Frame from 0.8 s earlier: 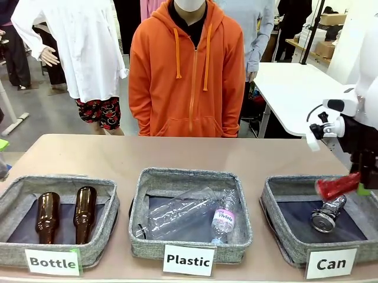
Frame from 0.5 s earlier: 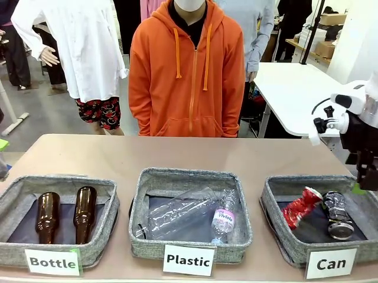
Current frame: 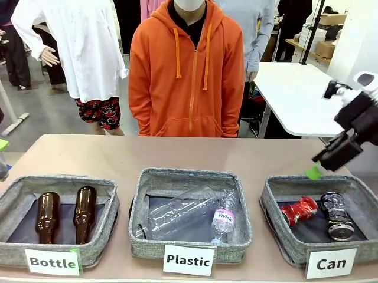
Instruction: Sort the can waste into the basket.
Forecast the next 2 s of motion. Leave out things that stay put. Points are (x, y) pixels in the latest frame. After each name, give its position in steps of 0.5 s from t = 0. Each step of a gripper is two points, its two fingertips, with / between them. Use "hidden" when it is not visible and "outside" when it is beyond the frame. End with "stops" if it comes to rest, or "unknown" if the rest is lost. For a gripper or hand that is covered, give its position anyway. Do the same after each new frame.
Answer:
robot's right gripper: (317, 164)/(310, 177) (307, 123)/(313, 108) (311, 103)/(327, 81) (311, 105)/(325, 84) (312, 105)/(326, 84)

